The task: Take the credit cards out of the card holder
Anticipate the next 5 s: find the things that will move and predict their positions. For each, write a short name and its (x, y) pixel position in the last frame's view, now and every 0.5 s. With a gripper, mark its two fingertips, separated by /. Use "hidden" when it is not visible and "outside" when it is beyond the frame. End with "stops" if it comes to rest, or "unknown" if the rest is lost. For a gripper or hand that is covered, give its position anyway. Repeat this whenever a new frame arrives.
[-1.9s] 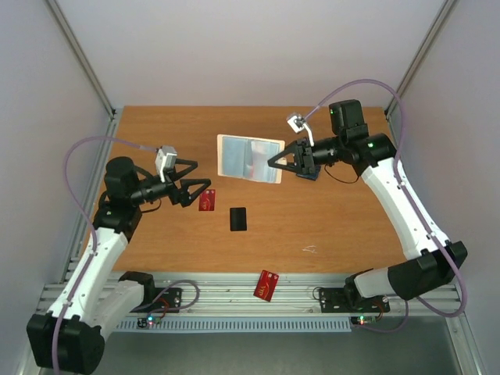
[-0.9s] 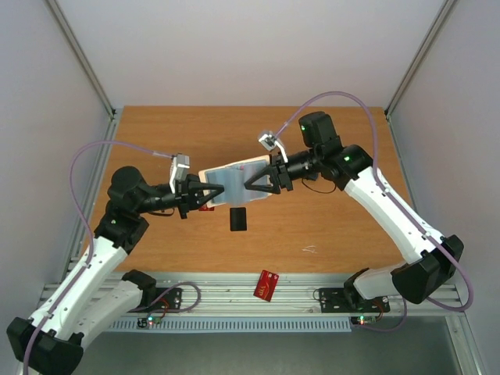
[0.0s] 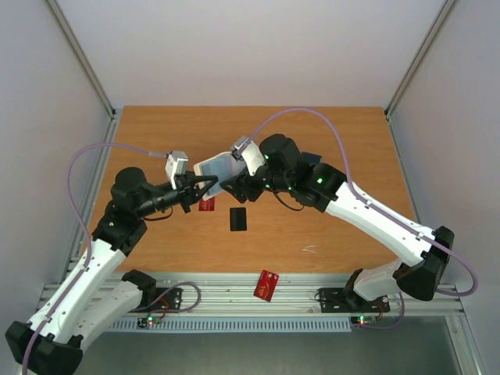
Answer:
beige card holder with clear sleeves: (225, 173) (249, 159) (242, 174) (228, 176) (214, 177) (205, 179) (219, 184) (230, 188) (233, 190) (235, 190) (234, 186)
robot's left gripper: (216, 178)/(216, 178) (215, 180)/(218, 188) (213, 174)/(219, 184) (214, 174)/(220, 187) (217, 183)/(218, 184) (187, 182)/(188, 183) (213, 188)/(214, 189) (216, 193)/(216, 194) (211, 190)/(214, 198) (208, 189)/(210, 195) (215, 184)/(219, 200)
robot's right gripper: (225, 186)/(236, 165) (252, 168)/(252, 167) (248, 182)/(248, 181) (242, 189)/(242, 189) (240, 193)/(240, 173) (246, 181)/(262, 158) (235, 184)/(248, 159) (237, 196)/(237, 187) (244, 195)/(244, 194) (246, 196)/(246, 195) (242, 190)/(242, 189)

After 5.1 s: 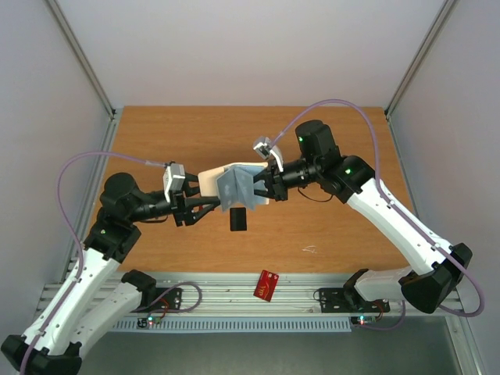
beige card holder with clear sleeves: (234, 184) (234, 183) (235, 186) (236, 186) (236, 183) (234, 177) (231, 171) (229, 169) (234, 172) (234, 169) (228, 169)
black card: hidden (221, 186) (222, 189) (221, 190) hidden (223, 175) (227, 173) (236, 173) (242, 174) (238, 173) (236, 173)
robot's left gripper: (214, 182)/(219, 201) (213, 190)/(217, 204) (214, 192)/(216, 199) (213, 188)/(215, 200) (213, 190)/(214, 197) (217, 190)/(217, 190) (213, 177)/(213, 177) (173, 158)/(189, 164) (147, 146)/(166, 149) (213, 160)/(217, 166) (220, 171)/(223, 177)
robot's right gripper: (241, 189)/(241, 188) (241, 187)/(241, 186) (242, 190)/(242, 189) (238, 190)/(238, 189) (231, 185)/(231, 184) (229, 181)/(228, 180) (225, 176)/(225, 175) (238, 179)/(238, 178) (241, 176)/(241, 175) (239, 175)/(239, 174) (235, 174)/(235, 173)

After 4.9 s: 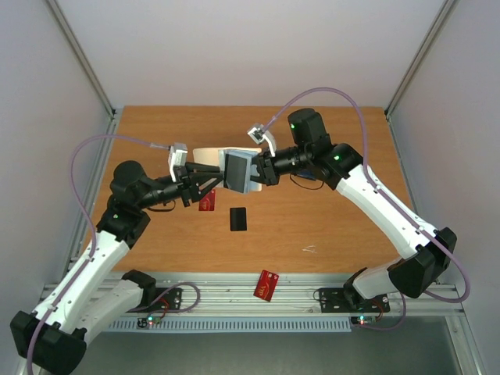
beige card holder with clear sleeves: (228, 169) (225, 168) (232, 170) (239, 171) (249, 168) (261, 168) (269, 182) (272, 192) (273, 188) (271, 180) (261, 173)
black card: (236, 173) (236, 172) (229, 173) (220, 175) (201, 182) (202, 187) (228, 200) (239, 215) (242, 219) stops
robot's left gripper: (219, 170)/(222, 176) (224, 178)/(225, 180) (220, 180)/(220, 180) (211, 181)/(211, 181) (187, 182)/(187, 182) (197, 194)/(197, 194) (226, 207)/(226, 207) (230, 217)/(230, 217) (220, 216)/(234, 214) (216, 176)/(229, 196) (230, 171)/(238, 196)
robot's right gripper: (235, 174)/(235, 174) (233, 173)/(233, 172) (236, 177)/(236, 175) (250, 177)/(250, 176) (261, 169)/(261, 169) (267, 171)/(267, 171) (274, 185)/(275, 185) (279, 197)/(279, 197) (281, 196)/(281, 195) (278, 183)/(278, 182) (267, 180)/(267, 179)

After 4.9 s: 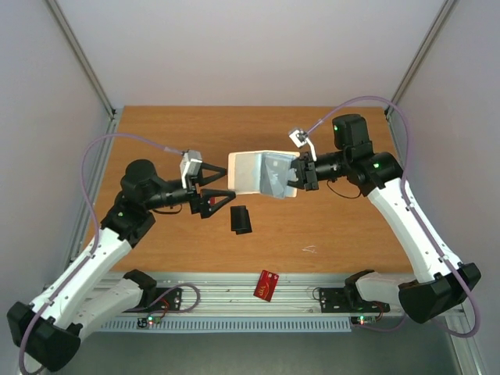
beige card holder with clear sleeves: (263, 173) (247, 172) (230, 170) (226, 169) (222, 168) (221, 166) (223, 165) (223, 168) (223, 171) (221, 167) (233, 166)
black VIP card: hidden hidden (219, 178) hidden hidden hidden (236, 166) (236, 172) (237, 179) (234, 178) (246, 180)
robot's left gripper: (226, 171)/(234, 194) (234, 180)/(234, 181) (223, 170)/(224, 170) (220, 165)/(220, 165) (219, 165)/(219, 165) (219, 166)/(219, 166) (219, 166)/(219, 167) (222, 171)/(222, 171) (223, 173)/(223, 174) (219, 170)/(219, 170) (200, 160)/(213, 173)
robot's right gripper: (270, 178)/(270, 178) (256, 192)/(253, 177) (249, 189)/(252, 164) (237, 182)/(251, 151) (212, 186)/(222, 157) (227, 176)/(238, 155) (236, 181)/(243, 158) (242, 187)/(249, 155) (240, 187)/(241, 160) (235, 177)/(235, 174) (246, 180)/(246, 179)

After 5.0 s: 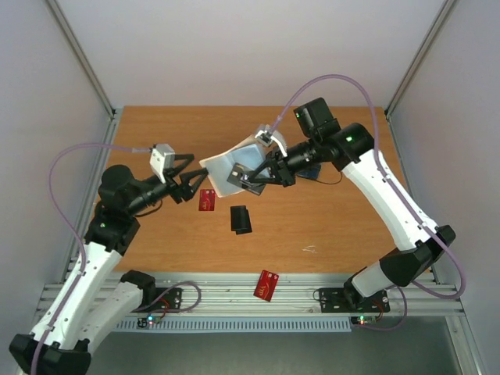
beige card holder with clear sleeves: (234, 166) (241, 188) (230, 195) (221, 195) (219, 190) (217, 185) (219, 187) (223, 191) (217, 189) (189, 194) (178, 201)
black VIP card: (247, 180) (255, 196) (243, 203) (237, 202) (234, 197) (231, 189) (233, 190) (236, 196) (249, 191) (271, 192) hidden
robot's left gripper: (193, 156)/(208, 170) (214, 168)/(216, 185) (223, 189)/(222, 203) (224, 197)/(224, 198) (218, 185)/(218, 185) (215, 181)/(215, 181) (215, 182)/(216, 184) (215, 181)/(217, 188) (207, 177)/(208, 178) (170, 180)/(171, 180) (167, 198)/(168, 197)
robot's right gripper: (249, 179)/(249, 179) (259, 196)/(259, 196) (243, 204)/(243, 203) (237, 208)/(236, 203) (252, 183)/(257, 168) (242, 188)/(243, 183) (243, 189)/(243, 189) (246, 194)/(246, 194) (263, 188)/(263, 188) (280, 191)/(280, 191) (257, 189)/(257, 189)

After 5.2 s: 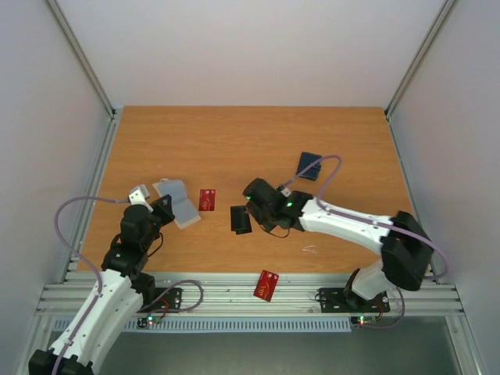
beige card holder with clear sleeves: (177, 203) (176, 202) (176, 201) (179, 200) (217, 189) (226, 201) (231, 211) (231, 209) (236, 187) (263, 144) (245, 140)
robot's left gripper: (167, 197)/(168, 197) (166, 196)/(167, 196) (166, 195)/(166, 195) (169, 195)/(169, 195) (208, 181)/(208, 182) (221, 200)/(221, 201) (226, 202)/(225, 203) (227, 201)/(227, 203) (223, 181)/(227, 202) (210, 169)/(224, 186) (206, 162)/(221, 181)
robot's right gripper: (255, 209)/(255, 209) (244, 209)/(244, 209) (239, 220)/(242, 222) (246, 216)/(254, 223) (259, 158)/(273, 142) (251, 206)/(250, 185) (257, 206)/(255, 188) (250, 206)/(249, 195) (252, 188)/(252, 186) (280, 146)/(281, 146) (260, 144)/(261, 143)

